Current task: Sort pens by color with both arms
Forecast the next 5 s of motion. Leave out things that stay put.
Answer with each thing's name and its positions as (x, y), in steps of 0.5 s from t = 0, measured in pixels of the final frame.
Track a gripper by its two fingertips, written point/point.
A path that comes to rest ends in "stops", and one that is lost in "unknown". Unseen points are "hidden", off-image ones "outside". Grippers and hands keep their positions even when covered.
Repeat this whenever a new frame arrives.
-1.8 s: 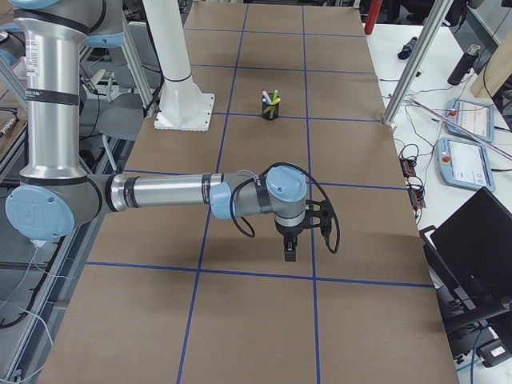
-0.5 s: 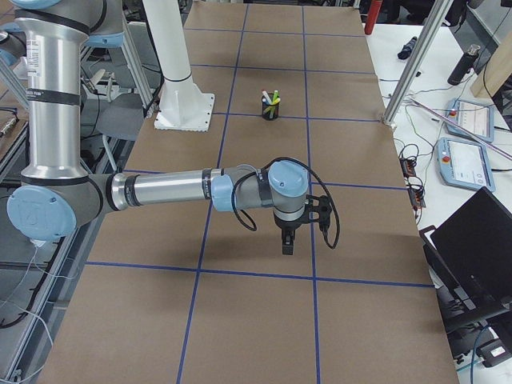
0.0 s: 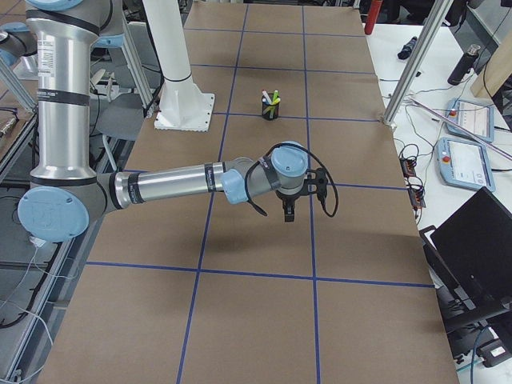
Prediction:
robot's right gripper: (288, 191)/(289, 217) (277, 147)/(277, 170) (270, 104)/(270, 124) (259, 86)/(261, 105) (257, 85)/(262, 101) (258, 91)/(262, 100) (261, 95)/(265, 103) (264, 97)/(267, 104) stops

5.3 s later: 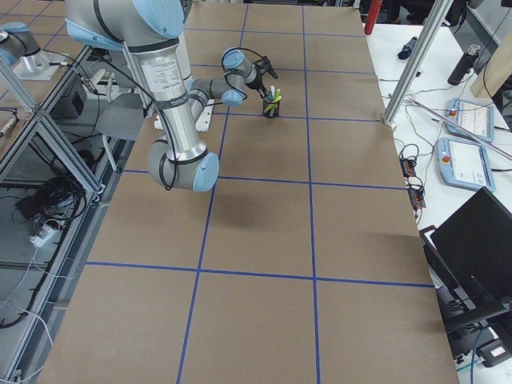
blue pen: (271, 104) (270, 98) (275, 94) (291, 95) (323, 113) (332, 125) (334, 134) (332, 140) stops
robot's left gripper: outside outside outside outside outside outside outside outside outside (303, 6)/(304, 11) (291, 34)/(296, 37)
robot's right gripper: (266, 91)/(268, 94) (263, 87)/(265, 90) (269, 85)/(270, 88) (299, 94)/(300, 97) (324, 112)/(324, 115) (328, 126)/(328, 129) (328, 129)/(328, 132) (327, 130)/(327, 134) (324, 117)/(325, 130) (330, 119)/(333, 136) (338, 145)/(343, 167)

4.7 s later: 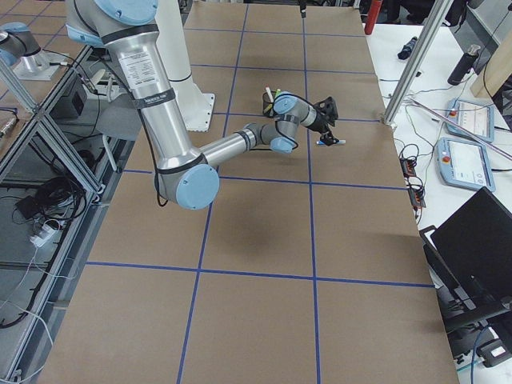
robot's left gripper: (302, 14)/(304, 19) (287, 43)/(292, 46) (275, 65)/(281, 69) (267, 75)/(273, 79) (266, 84)/(273, 88) (265, 91)/(269, 94) (266, 90)/(266, 90) (267, 87)/(269, 88) (264, 83)/(270, 86) (263, 83)/(269, 87) (262, 89)/(267, 92)
robot's right gripper: (334, 125)/(338, 143) (335, 155)/(340, 178) (321, 174)/(324, 199) (317, 190)/(322, 215) (317, 194)/(323, 219) stops

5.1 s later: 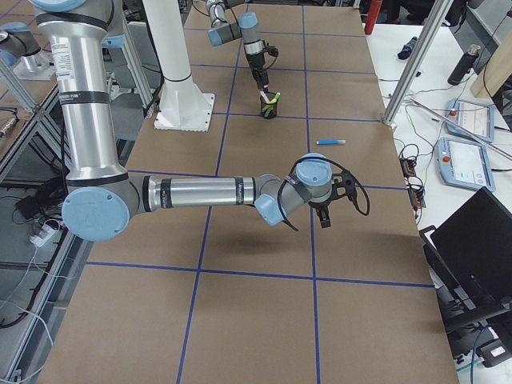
white marker with red cap: (268, 102) (269, 98) (271, 95) (272, 91) (291, 89) (310, 88) (320, 96) (328, 107) (335, 118) (332, 123) (329, 127)
robot's left gripper: (261, 89)/(267, 93) (261, 92)/(265, 94) (262, 93)/(264, 94) (266, 82)/(267, 83) (273, 66)/(275, 66) (298, 74)/(299, 74) (321, 99)/(323, 99) (327, 109)/(329, 109) (327, 113)/(329, 114) (320, 107)/(328, 110) (310, 89)/(318, 91)

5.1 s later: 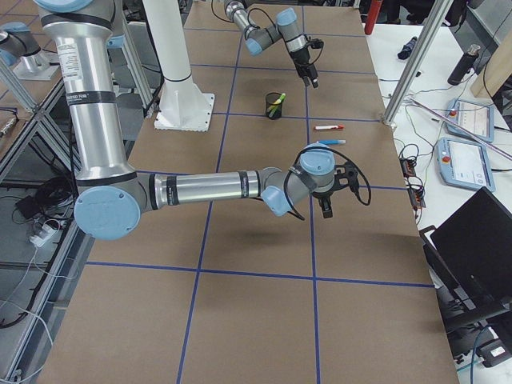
green highlighter: (277, 105) (277, 105) (277, 105) (277, 105) (277, 105) (277, 105) (277, 105) (277, 105) (277, 105) (278, 102) (285, 88)
robot's left gripper: (310, 86)/(317, 88) (309, 58)/(316, 60) (308, 41)/(313, 43) stops
robot's right gripper: (321, 189)/(326, 213) (324, 146)/(325, 168) (312, 103)/(309, 122) (291, 86)/(290, 101) (285, 85)/(287, 97) (281, 88)/(284, 98) (279, 89)/(282, 97) (279, 92)/(283, 99) (280, 93)/(283, 100) (281, 96)/(282, 98) (285, 89)/(286, 91)

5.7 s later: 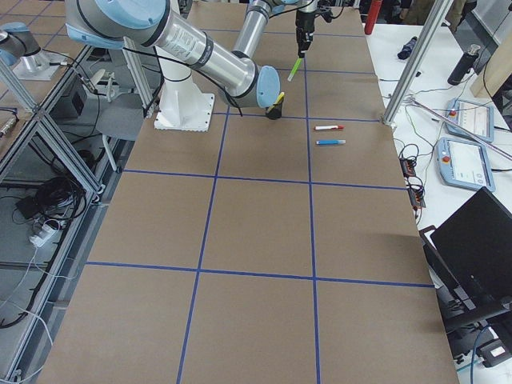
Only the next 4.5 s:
green highlighter: (295, 68) (316, 63) (330, 74) (340, 96) (337, 105) (335, 113) (333, 120) stops
robot's left gripper: (307, 39)/(311, 41) (306, 38)/(311, 41) (306, 38)/(310, 40) (305, 37)/(310, 39) (305, 37)/(309, 39) (305, 36)/(309, 38) (306, 37)/(310, 39) (301, 51)/(307, 54) (294, 77)/(301, 85) (286, 90)/(291, 100)
robot's right gripper: (300, 57)/(301, 59) (321, 47)/(322, 49) (338, 64)/(338, 66) (337, 93)/(337, 96) (337, 100)/(337, 103) (337, 101)/(337, 104) (331, 94)/(332, 107) (328, 101)/(331, 117) (327, 126)/(333, 144) (325, 137)/(332, 155)

